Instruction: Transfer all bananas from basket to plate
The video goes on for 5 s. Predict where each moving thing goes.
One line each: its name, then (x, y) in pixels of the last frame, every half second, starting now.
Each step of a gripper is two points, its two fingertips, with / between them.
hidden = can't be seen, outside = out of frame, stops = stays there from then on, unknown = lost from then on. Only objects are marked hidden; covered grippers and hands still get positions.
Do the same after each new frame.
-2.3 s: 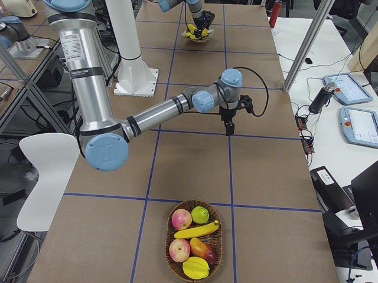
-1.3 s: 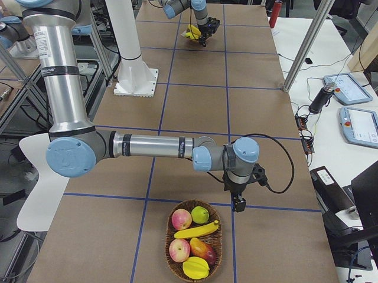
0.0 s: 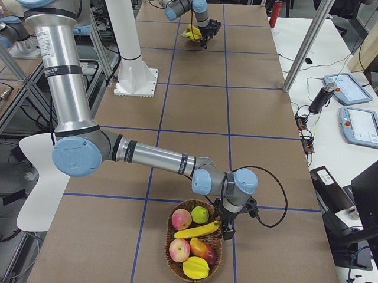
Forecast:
yellow banana: (197, 231) (197, 231) (197, 231) (197, 231) (196, 231) (197, 230) (199, 228) (201, 231) (206, 216) (215, 188) (222, 166)
robot's right gripper: (215, 217)/(221, 236) (209, 222)/(214, 240) (208, 223)/(212, 240) (209, 221)/(213, 235) (207, 222)/(212, 235) (208, 224)/(211, 233) (212, 221)/(215, 229) (215, 223)/(217, 231) (222, 215)/(225, 224) (234, 186)/(237, 196) (240, 153)/(241, 162)

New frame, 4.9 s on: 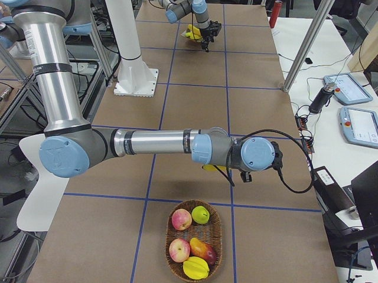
yellow banana: (222, 166) hidden (223, 103) (220, 90) (217, 77) (214, 65) (214, 60) (214, 56) (212, 53) stops
robot's left gripper: (213, 42)/(208, 52) (212, 46)/(208, 54) (211, 51)/(208, 56) (208, 52)/(206, 54) (204, 52)/(203, 50) (196, 53)/(197, 47) (195, 52)/(197, 44) (195, 51)/(197, 42) (196, 50)/(200, 40) (201, 51)/(206, 39) (204, 52)/(209, 40)
robot's right gripper: (240, 160)/(241, 169) (240, 129)/(241, 137) (238, 99)/(239, 106) (229, 82)/(229, 89) (226, 72)/(225, 79) (229, 65)/(228, 71) (229, 60)/(227, 66) (228, 55)/(226, 62) (225, 54)/(223, 60) stops

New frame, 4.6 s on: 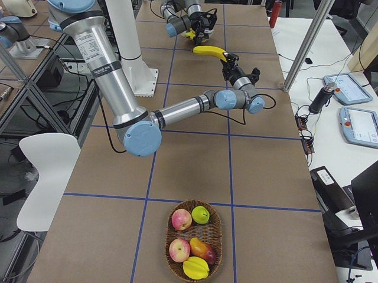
yellow banana: (210, 51) (210, 51) (210, 51) (210, 51) (210, 51) (211, 52) (213, 53) (217, 54) (220, 53) (222, 47) (224, 40)
robot's left gripper: (202, 51)/(207, 39) (204, 53)/(210, 40) (206, 54)/(212, 41) (207, 57)/(214, 44) (208, 59)/(214, 48) (210, 59)/(213, 54) (210, 59)/(213, 54) (211, 59)/(214, 53) (217, 59)/(220, 55) (218, 55)/(219, 53) (221, 44)/(222, 43)
robot's right gripper: (224, 52)/(222, 58) (224, 52)/(222, 58) (223, 52)/(221, 58) (223, 52)/(221, 58) (224, 52)/(221, 58) (224, 53)/(222, 59) (227, 53)/(221, 67) (229, 57)/(224, 72) (240, 71)/(237, 88) (252, 85)/(253, 105) (257, 108)/(262, 128)

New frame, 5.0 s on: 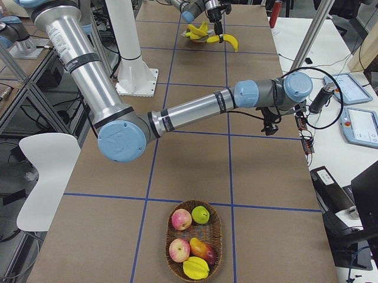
yellow banana: (224, 40) (221, 32) (218, 24) (214, 19) (209, 18) (205, 17) (203, 19) (201, 21) (200, 23) stops
robot's left gripper: (221, 43)/(222, 42) (222, 29)/(222, 29) (218, 22)/(217, 23) (212, 18)/(210, 20) (208, 16)/(205, 18) (203, 17)/(201, 19) (199, 19)/(197, 21) (198, 22)/(196, 24) stops
robot's right gripper: (258, 110)/(263, 129) (261, 132)/(265, 151) (258, 139)/(260, 158) (255, 139)/(256, 157) (253, 140)/(253, 159) (250, 141)/(250, 160) (247, 143)/(247, 162) (246, 143)/(246, 162) stops

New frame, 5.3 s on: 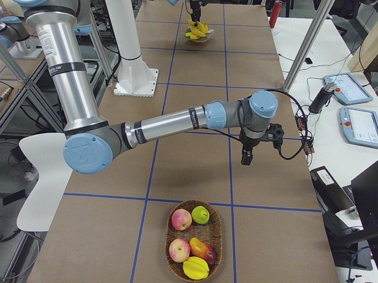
robot's left gripper: (198, 24)/(196, 26) (200, 22)/(195, 26) (200, 22)/(196, 26) (200, 20)/(196, 23) (203, 12)/(198, 17) outside/(211, 2) outside outside outside outside outside
robot's right gripper: (244, 143)/(244, 162) (244, 143)/(243, 162) (242, 144)/(241, 163) (239, 145)/(239, 164) (230, 158)/(230, 177) (223, 170)/(222, 190) (216, 180)/(213, 201) (209, 188)/(206, 210) (207, 187)/(202, 209) stops

